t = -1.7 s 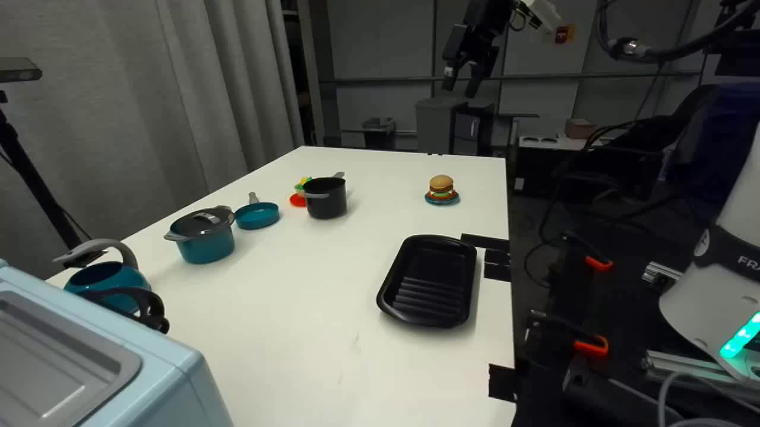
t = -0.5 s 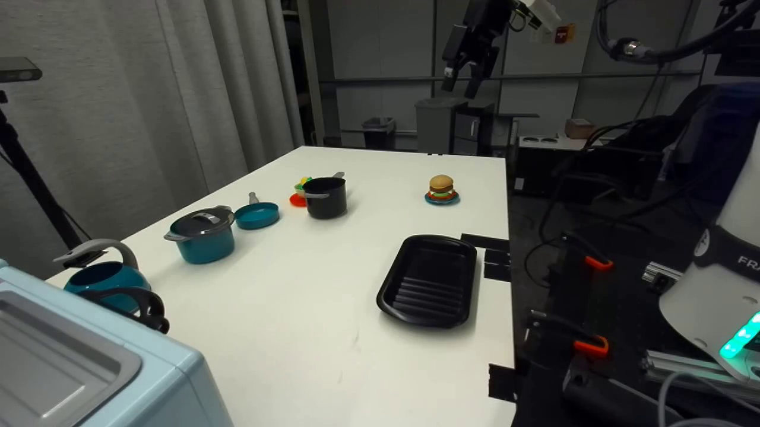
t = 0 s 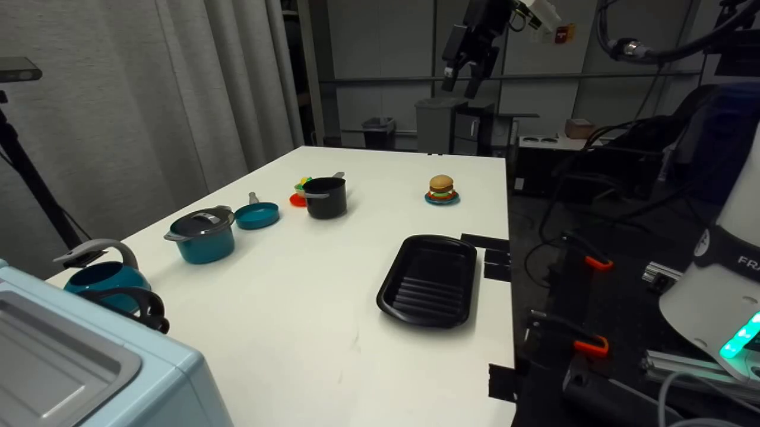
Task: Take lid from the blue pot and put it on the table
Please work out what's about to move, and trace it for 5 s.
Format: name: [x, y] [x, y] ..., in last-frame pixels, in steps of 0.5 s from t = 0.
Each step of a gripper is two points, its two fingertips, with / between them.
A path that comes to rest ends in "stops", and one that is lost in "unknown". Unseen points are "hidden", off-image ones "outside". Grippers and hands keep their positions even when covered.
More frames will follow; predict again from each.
black robot gripper: [446, 90]/[469, 97] [446, 90]/[469, 97] [446, 90]/[469, 97] [446, 90]/[469, 97] [446, 90]/[469, 98] [439, 94]/[462, 100] [410, 106]/[430, 108] [381, 119]/[399, 116] [364, 126]/[382, 121] [355, 135]/[374, 129] [339, 154]/[361, 144]

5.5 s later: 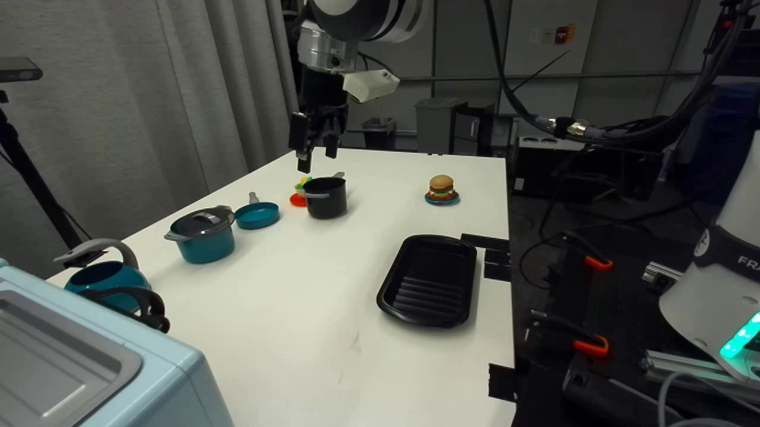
glass pot lid with gray handle: [201, 222] [201, 222] [201, 222] [201, 222] [201, 222] [201, 222] [201, 222] [200, 222] [194, 227] [191, 232] [191, 240]
black robot gripper: [304, 172]/[331, 158] [269, 175]/[301, 162] [234, 178]/[272, 166] [225, 183]/[264, 169] [219, 193]/[257, 178] [210, 203]/[247, 188] [200, 213]/[236, 200] [190, 222]/[224, 211] [188, 229]/[207, 222] [187, 237]/[198, 232] [190, 246]/[199, 242]

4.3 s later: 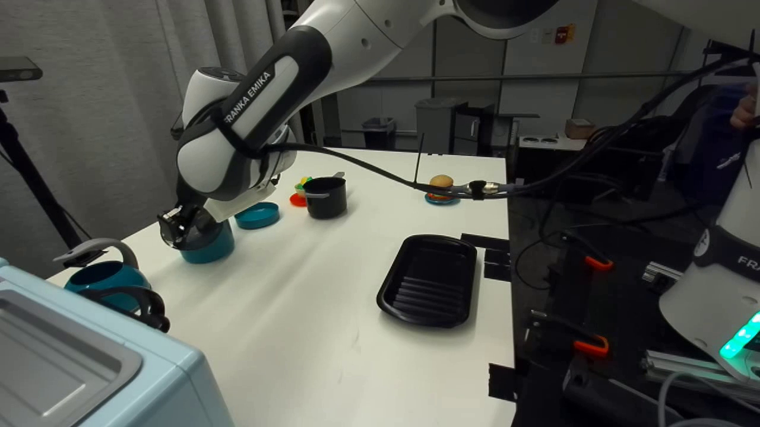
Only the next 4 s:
glass pot lid with gray handle: [191, 229] [191, 236] [191, 243] [217, 249] [247, 255] [274, 260] stops
black robot gripper: [186, 232]/[197, 228] [189, 242]/[198, 237] [191, 251]/[199, 247] [216, 246]/[229, 239] [245, 238]/[264, 228] [271, 229]/[295, 217] [255, 210]/[291, 196] [241, 181]/[279, 169] [239, 175]/[277, 164]

